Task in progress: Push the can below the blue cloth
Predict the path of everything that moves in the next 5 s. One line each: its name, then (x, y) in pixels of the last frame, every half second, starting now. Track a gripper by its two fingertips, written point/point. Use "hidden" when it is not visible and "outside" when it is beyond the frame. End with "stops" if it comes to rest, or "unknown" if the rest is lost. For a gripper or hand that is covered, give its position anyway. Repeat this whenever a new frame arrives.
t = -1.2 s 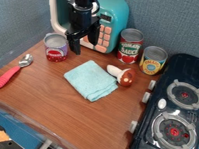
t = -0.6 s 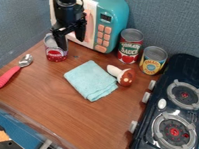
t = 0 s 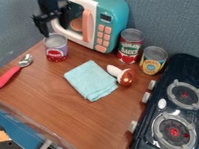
purple and red cherries can: (56, 48) (56, 48) (56, 48) (56, 48) (57, 49) (56, 58) (55, 70) (54, 82) (57, 95) (70, 101) (76, 105)
light blue folded cloth: (91, 81) (91, 81) (91, 81) (91, 81) (91, 81) (91, 81) (93, 82) (94, 83) stops
black robot gripper: (47, 37)/(65, 29) (30, 33)/(46, 24) (32, 38)/(47, 29) (38, 43)/(53, 34) (43, 48)/(58, 40) (43, 57)/(59, 48) (40, 68)/(58, 58) (38, 78)/(58, 68) (39, 91)/(59, 79) (52, 98)/(69, 83) (58, 101)/(75, 86)

